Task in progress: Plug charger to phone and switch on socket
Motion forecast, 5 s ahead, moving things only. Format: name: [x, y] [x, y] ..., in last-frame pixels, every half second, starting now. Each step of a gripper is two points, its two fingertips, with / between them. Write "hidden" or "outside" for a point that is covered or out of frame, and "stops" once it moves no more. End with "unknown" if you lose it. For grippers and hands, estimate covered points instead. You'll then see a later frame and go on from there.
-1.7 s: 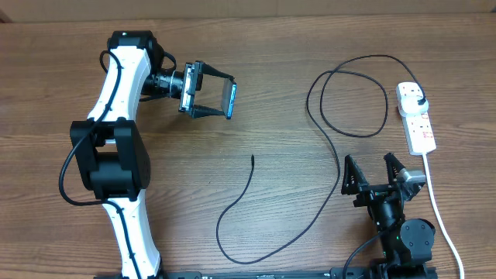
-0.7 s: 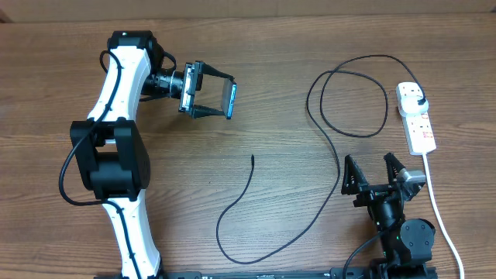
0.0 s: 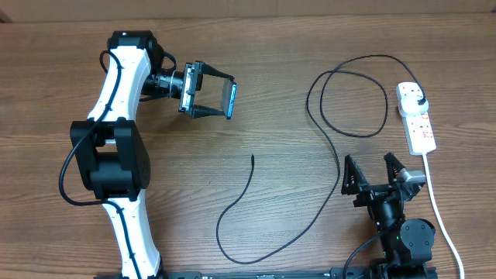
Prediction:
Galaxy smartphone: [229, 100] [229, 100] [229, 100] [229, 100] [229, 100] [229, 100] [228, 102] [225, 107] stops
robot's left gripper: [226, 109]/[232, 79] [226, 109]/[232, 79] [226, 109]/[232, 79] [226, 109]/[232, 79] [226, 109]/[232, 79] [226, 109]/[232, 79] [225, 112]/[231, 82] [219, 121]/[229, 93] stops

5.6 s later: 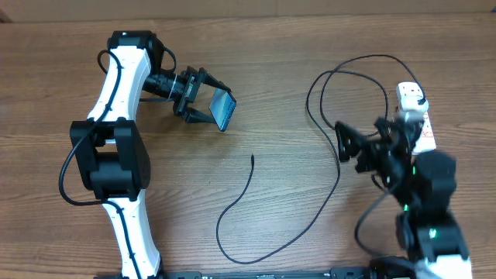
Galaxy smartphone: [222, 109] [225, 108] [227, 106] [234, 108] [242, 110] [255, 113] [263, 115] [269, 118] [276, 121] [278, 122] [279, 122]
robot's left gripper: [218, 118]/[228, 91] [216, 118]/[227, 92] [221, 117]/[233, 91] [233, 116]/[245, 90] [239, 122]/[251, 97] [255, 123]/[267, 99] [264, 128]/[275, 103] [269, 130]/[281, 105] [277, 133]/[290, 109] stops
robot's right gripper: [338, 122]/[374, 119] [314, 108]/[343, 105] [302, 111]/[322, 106] [300, 99]/[317, 116] [289, 103]/[305, 122] [277, 109]/[296, 125] [274, 111]/[296, 126] [278, 114]/[295, 124] [281, 117]/[293, 124] [286, 119]/[294, 124] [288, 119]/[295, 123]

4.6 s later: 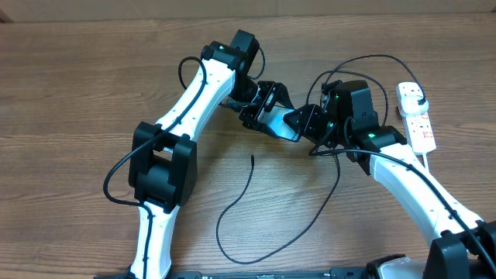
Galaxy smartphone: [278, 122] [280, 122] [280, 122] [281, 122] [283, 122] [283, 122] [295, 124] [303, 124] [295, 109] [288, 102] [288, 95]
robot's left gripper: [279, 134]/[291, 110] [280, 135]/[292, 110] [280, 134]/[292, 110] [281, 135]/[293, 111] [282, 134]/[294, 109] [281, 137]/[296, 107] [276, 136]/[297, 103] [257, 119]/[278, 88] [252, 112]/[273, 80] [255, 101]/[273, 68] [269, 104]/[285, 69]
robot's right gripper: [286, 119]/[295, 124] [288, 119]/[295, 123] [289, 120]/[294, 122] [290, 120]/[294, 122] [293, 121]/[294, 122] [294, 121]/[294, 121] [305, 123]/[305, 123] [315, 123]/[315, 123] [308, 110]/[308, 111] [303, 104]/[303, 104] [302, 97]/[302, 97]

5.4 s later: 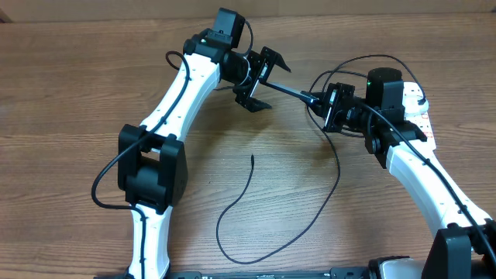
robot's left gripper: [272, 105]/[288, 71] [278, 108]/[296, 74] [278, 107]/[295, 74] [279, 103]/[293, 78] [279, 104]/[293, 77] [284, 104]/[296, 82] [285, 101]/[294, 86] [287, 97]/[291, 89] [289, 92]/[290, 89] stops
robot's right gripper: [302, 97]/[302, 97] [302, 97]/[302, 97] [302, 97]/[302, 97] [300, 97]/[300, 97] [302, 100]/[302, 100] [302, 99]/[302, 100] [301, 98]/[301, 98] [300, 98]/[300, 98] [301, 98]/[301, 98] [300, 97]/[299, 101] [299, 87]/[294, 111]

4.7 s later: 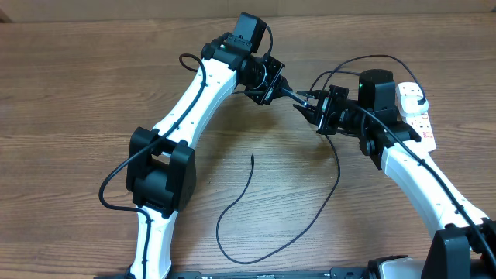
Galaxy smartphone: [286, 91] [281, 95] [244, 95] [218, 103] [193, 104] [178, 103] [177, 103] [173, 103] stops
robot's left gripper: [288, 92]/[289, 91] [278, 88]/[278, 87] [240, 84]/[241, 83] [224, 94]/[224, 93] [207, 94]/[207, 94] [190, 92]/[190, 92] [189, 93]/[189, 92] [184, 92]/[184, 92] stops
robot's right gripper: [298, 95]/[296, 105] [299, 84]/[294, 114] [293, 94]/[297, 130] [286, 101]/[298, 128] [261, 101]/[286, 123] [249, 135]/[282, 150] [244, 160]/[279, 169] [240, 162]/[275, 167] [242, 167]/[274, 170] [253, 167]/[262, 168] [252, 167]/[261, 168]

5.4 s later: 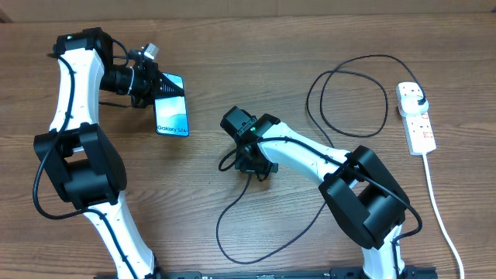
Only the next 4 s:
Galaxy smartphone: [171, 104] [171, 104] [172, 103] [176, 88] [174, 62] [175, 41] [176, 27] [177, 14] [177, 8]
black charger cable: [327, 138] [327, 138] [326, 138] [323, 133] [321, 131] [316, 126] [312, 122] [308, 117] [305, 115]
robot's left gripper: [182, 94]/[182, 93] [182, 94]/[182, 93] [182, 95]/[183, 94] [188, 72]/[188, 71] [184, 42]/[184, 42] [181, 25]/[181, 24] outside outside outside
robot's right gripper: [252, 168]/[258, 169] [253, 168]/[253, 168] [242, 163]/[242, 163] [232, 130]/[233, 130] [219, 118]/[219, 118] [211, 103]/[211, 103] [203, 78]/[203, 78] [200, 63]/[200, 63] [199, 57]/[199, 57]

